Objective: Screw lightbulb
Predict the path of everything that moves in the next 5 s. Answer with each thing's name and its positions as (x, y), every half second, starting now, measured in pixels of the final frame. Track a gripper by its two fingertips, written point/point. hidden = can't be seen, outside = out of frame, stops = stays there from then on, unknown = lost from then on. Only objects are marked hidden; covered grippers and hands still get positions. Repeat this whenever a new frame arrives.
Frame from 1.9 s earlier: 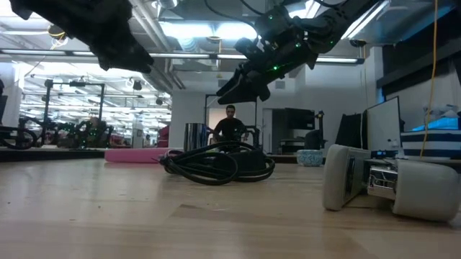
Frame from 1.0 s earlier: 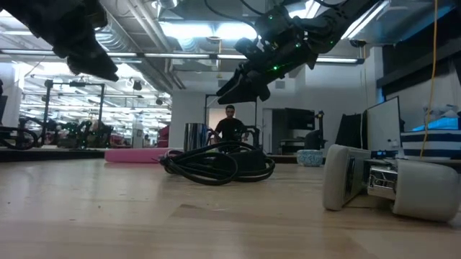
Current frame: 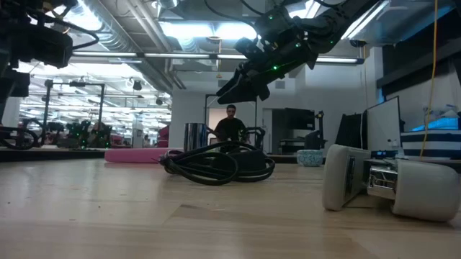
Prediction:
robot's left gripper: outside outside outside outside outside outside (9, 116)/(37, 103) (110, 86)/(114, 61) (123, 93)/(125, 74) (116, 64)/(118, 47) (68, 71)/(76, 62)
robot's right gripper: (219, 102)/(219, 95) (213, 96)/(211, 91) (210, 92)/(207, 87) (211, 95)/(208, 89) stops

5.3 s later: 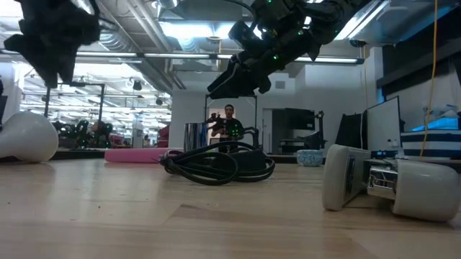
white lightbulb: (26, 138) (30, 140) (35, 140) (40, 141) (42, 142) (38, 142) (64, 145) (81, 146) (86, 145) (87, 145) (105, 145)
robot's left gripper: (55, 89)/(68, 86) (25, 101)/(35, 110) (73, 119)/(84, 124) (41, 99)/(52, 103) (22, 119)/(33, 126) (18, 131)/(34, 139) (57, 141)/(74, 144) (78, 141)/(91, 142) (81, 117)/(89, 121) (91, 119)/(100, 125) (87, 138)/(96, 144)

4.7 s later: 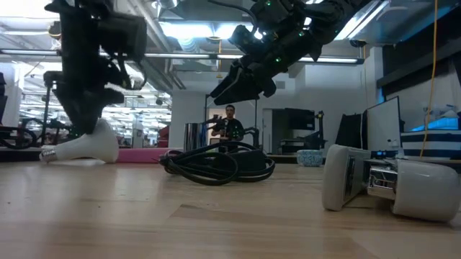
white lightbulb: (86, 145) (118, 145) (133, 144) (147, 144) (149, 143) (151, 140) (168, 103) (182, 70) (186, 79) (190, 80) (194, 74)
robot's left gripper: (80, 125)/(90, 132) (106, 146)/(115, 148) (127, 145)/(136, 145) (139, 155)/(147, 155) (142, 156)/(148, 155) (144, 153)/(152, 150) (163, 113)/(171, 105) (178, 89)/(183, 78) (182, 99)/(187, 89) (185, 99)/(191, 89) (188, 96)/(193, 85)
robot's right gripper: (216, 103)/(213, 96) (216, 103)/(212, 96) (216, 103)/(212, 96) (216, 103)/(212, 96) (216, 103)/(212, 96) (219, 108)/(218, 98) (218, 106)/(218, 95) (211, 92)/(217, 81) (203, 74)/(211, 67) (222, 79)/(229, 68) (224, 89)/(226, 81)

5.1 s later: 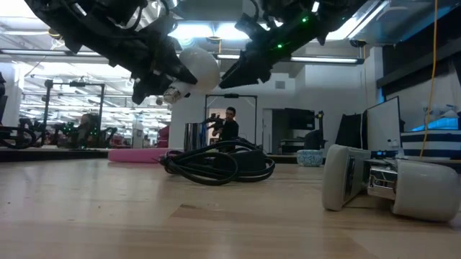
white lightbulb: (194, 73) (193, 70) (192, 68) (193, 65) (194, 64) (195, 60) (196, 54) (201, 61) (208, 80) (206, 89) (204, 91)
robot's left gripper: (190, 92)/(195, 81) (191, 90)/(196, 79) (191, 90)/(196, 81) (193, 86)/(198, 76) (194, 85)/(199, 76) (197, 77)/(202, 68) (198, 75)/(202, 66) (201, 84)/(205, 77) (210, 103)/(215, 97) (206, 112)/(210, 108) (205, 112)/(210, 108)
robot's right gripper: (221, 87)/(223, 80) (212, 77)/(218, 71) (211, 75)/(217, 69) (221, 68)/(226, 62) (272, 22)/(271, 20) (318, 17)/(308, 23) (295, 70)/(287, 71) (262, 93)/(260, 92) (234, 115)/(236, 113) (222, 111)/(225, 110) (210, 92)/(214, 94)

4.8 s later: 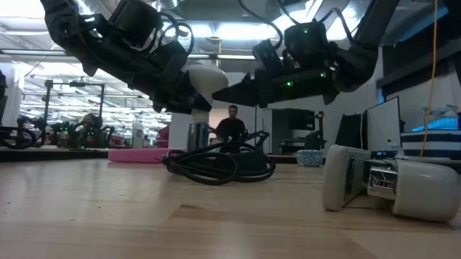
robot's left gripper: (206, 112)/(210, 108) (205, 113)/(209, 110) (203, 116)/(207, 113) (200, 121)/(204, 118) (201, 119)/(205, 117) (202, 119)/(206, 116) (201, 120)/(204, 118) (199, 123)/(202, 121) (198, 124)/(202, 121) (198, 123)/(204, 120) (204, 113)/(211, 107)
robot's right gripper: (212, 94)/(216, 96) (211, 100)/(214, 101) (217, 124)/(220, 122) (218, 126)/(230, 126) (221, 130)/(234, 128) (222, 121)/(235, 115) (216, 103)/(229, 101) (212, 110)/(222, 106) (211, 111)/(221, 108) (212, 113)/(221, 110) (214, 119)/(223, 115)

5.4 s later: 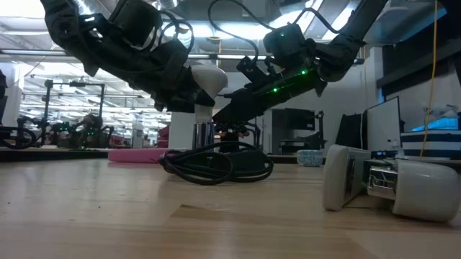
coiled black power cord: (216, 163) (216, 163) (216, 163) (216, 163) (216, 163) (216, 163) (225, 163) (241, 161) (256, 160) stops
robot's right gripper: (214, 119)/(223, 115) (214, 119)/(222, 115) (216, 120)/(226, 115) (229, 119)/(237, 115) (231, 121)/(235, 122) (231, 158)/(236, 154) (235, 159)/(237, 157) (250, 169)/(250, 168) (261, 168)/(261, 167) (263, 163)/(264, 163) (262, 158)/(262, 157)

